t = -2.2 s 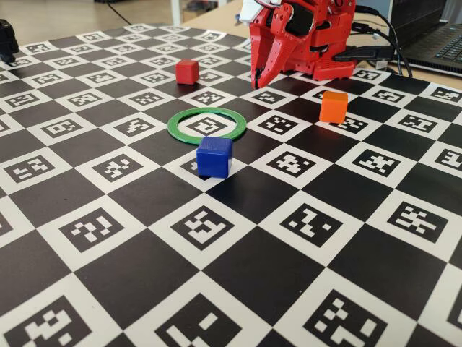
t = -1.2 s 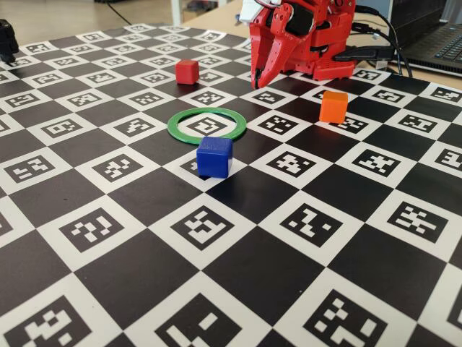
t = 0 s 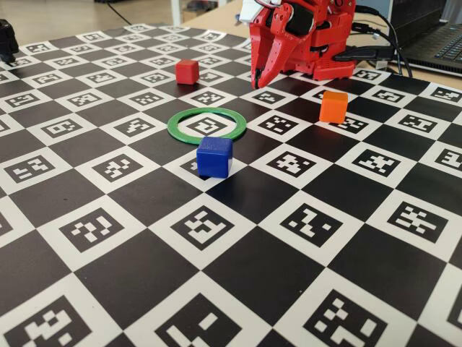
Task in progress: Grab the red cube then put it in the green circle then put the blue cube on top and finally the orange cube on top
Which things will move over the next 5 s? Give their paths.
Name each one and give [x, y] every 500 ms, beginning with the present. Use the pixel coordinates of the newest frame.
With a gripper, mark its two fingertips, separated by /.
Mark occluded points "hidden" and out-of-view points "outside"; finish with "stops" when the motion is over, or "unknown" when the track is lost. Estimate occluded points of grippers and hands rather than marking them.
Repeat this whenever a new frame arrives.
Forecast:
red robot gripper: [261, 87]/[255, 88] [261, 87]/[255, 88] [261, 87]/[255, 88] [261, 87]/[255, 88] [261, 69]/[257, 70] [252, 35]/[251, 36] [202, 7]/[224, 11] [152, 19]/[201, 25] [155, 42]/[200, 49] [159, 62]/[199, 68] [163, 72]/[201, 76]

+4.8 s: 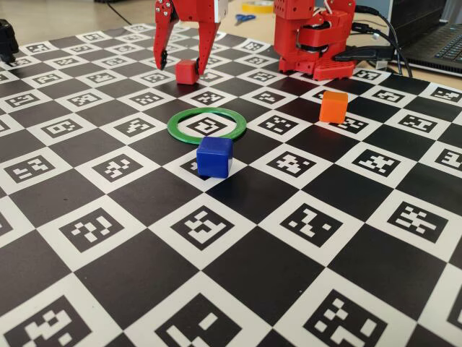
red cube: [187, 72] [187, 72] [186, 72] [189, 71] [186, 37] [183, 4] [203, 10] [205, 43] [206, 78] [207, 93] [208, 108]
red robot gripper: [161, 69]/[200, 74] [165, 76]/[202, 79] [171, 79]/[201, 80] [176, 80]/[203, 78] [169, 46]/[200, 44] [162, 12]/[196, 11] [182, 19]/[212, 14] [185, 58]/[213, 50] [188, 94]/[214, 84] [190, 109]/[216, 98] [192, 124]/[218, 111]

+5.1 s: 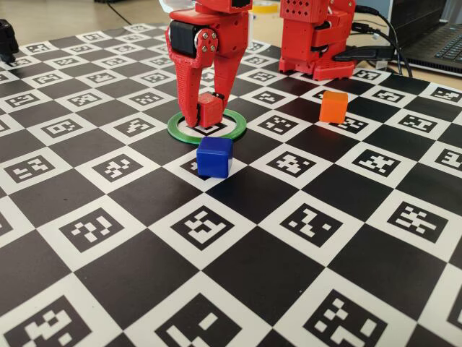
red robot gripper: [192, 127]/[218, 114] [193, 128]/[220, 116] [194, 129]/[221, 116] [190, 129]/[221, 115] [180, 128]/[221, 113] [166, 113]/[218, 99] [148, 74]/[209, 67] [144, 34]/[203, 38] [172, 34]/[215, 40] [191, 97]/[220, 85] [197, 143]/[221, 118]

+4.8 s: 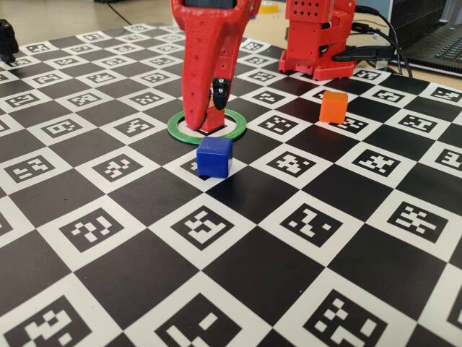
blue cube: [214, 157] [214, 157] [214, 157] [214, 158] [222, 155] [235, 111] [206, 50] [204, 51] [205, 71] [206, 82] [207, 86]
red robot gripper: [194, 130]/[219, 109] [200, 163]/[223, 132] [204, 183]/[226, 147] [211, 183]/[223, 155] [220, 179]/[227, 154] [230, 133]/[242, 113] [190, 67]/[218, 56] [186, 65]/[216, 57] [188, 86]/[216, 78] [190, 97]/[218, 88] [191, 101]/[219, 92]

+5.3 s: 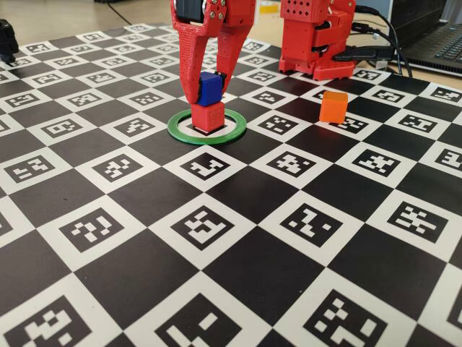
red robot gripper: [192, 103]/[220, 95] [175, 111]/[227, 102] [182, 75]/[240, 74] [223, 29]/[273, 38] [272, 49]/[301, 50] [321, 70]/[328, 61] [349, 92]/[344, 76] [344, 117]/[341, 96] [340, 122]/[338, 102] [337, 124]/[336, 104] [334, 125]/[334, 107]

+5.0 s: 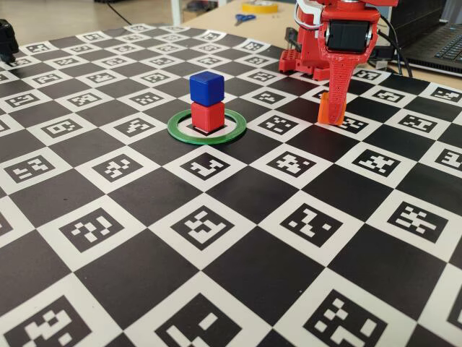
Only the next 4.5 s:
orange cube: [332, 108] [322, 81] [271, 24] [231, 22] [196, 35] [198, 56] [200, 58] [202, 61] stops
red robot gripper: [334, 125]/[334, 107] [321, 94]/[324, 82] [264, 34]/[280, 27] [219, 32]/[243, 25] [179, 46]/[210, 39] [182, 69]/[211, 59] [182, 72]/[213, 61] [183, 74]/[215, 63] [179, 72]/[219, 61] outside

